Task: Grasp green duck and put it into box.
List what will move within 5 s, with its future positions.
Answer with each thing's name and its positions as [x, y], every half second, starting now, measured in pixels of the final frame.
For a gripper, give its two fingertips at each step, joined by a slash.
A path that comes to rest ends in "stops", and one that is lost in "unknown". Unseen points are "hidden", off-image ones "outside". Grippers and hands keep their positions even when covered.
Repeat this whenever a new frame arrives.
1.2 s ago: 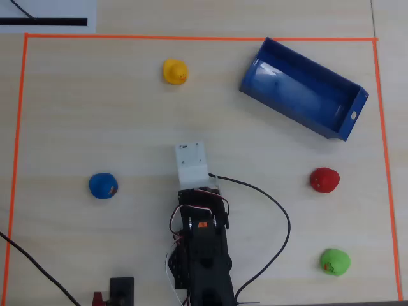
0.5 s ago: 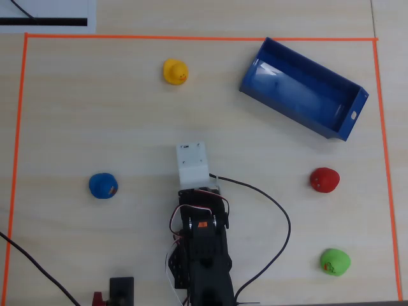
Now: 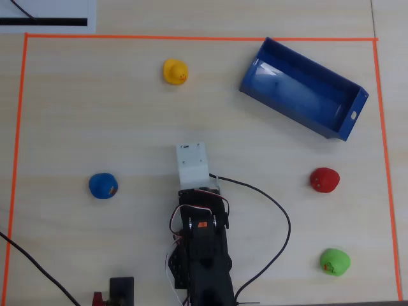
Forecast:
gripper: [198, 190]/[196, 190] [198, 190]/[196, 190] [198, 190]/[197, 190] [206, 159]/[206, 159] [344, 128]/[328, 112] [370, 278]/[364, 244] [332, 294]/[333, 261] [343, 296]/[343, 264] [336, 287]/[334, 254] [333, 280]/[329, 247] [338, 274]/[334, 241]

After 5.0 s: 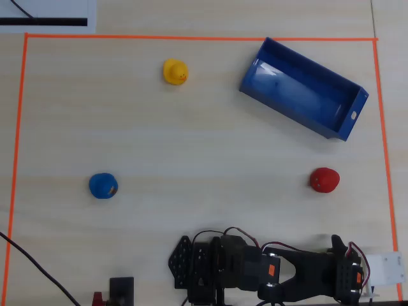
green duck: hidden hidden [333, 259] hidden hidden [352, 132] [312, 86] [304, 82] [293, 85] stops
gripper: [338, 274]/[334, 241] [336, 273]/[333, 243] [334, 273]/[332, 253] [337, 274]/[336, 268] [382, 237]/[381, 232] [340, 122]/[337, 118] [306, 87]/[303, 84] [302, 84]/[296, 80] [301, 82]/[287, 72] [200, 111]/[197, 111] [196, 183]/[194, 184]

